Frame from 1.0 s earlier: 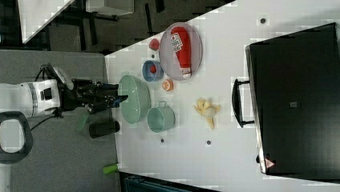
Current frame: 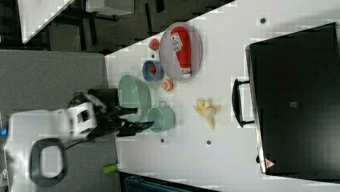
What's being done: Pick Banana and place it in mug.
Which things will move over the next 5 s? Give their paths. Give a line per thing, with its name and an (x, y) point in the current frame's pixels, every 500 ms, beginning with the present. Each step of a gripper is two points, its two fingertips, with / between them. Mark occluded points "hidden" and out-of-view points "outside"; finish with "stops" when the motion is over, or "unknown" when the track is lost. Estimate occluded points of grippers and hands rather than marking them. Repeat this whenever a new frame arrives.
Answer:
yellow peeled toy banana: (207, 111) (207, 111) (207, 111) (206, 110) (206, 109) (192, 105) (163, 105) (144, 116) (130, 125) (142, 122) (157, 120)
black robot gripper: (154, 124)/(137, 110) (179, 110)/(163, 108) (200, 100)/(185, 107) (203, 104)/(191, 109) (205, 108)/(197, 112) (194, 108)/(189, 110) (165, 108)/(161, 109) (146, 119)/(142, 119) (131, 129)/(128, 127) (144, 128)/(140, 125) (154, 126)/(144, 121)

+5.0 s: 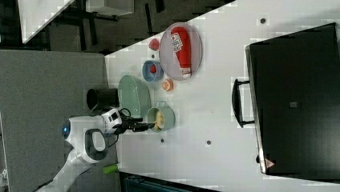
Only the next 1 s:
black robot gripper: (155, 125)/(143, 119) (146, 119)/(132, 112) (124, 115)/(108, 102)

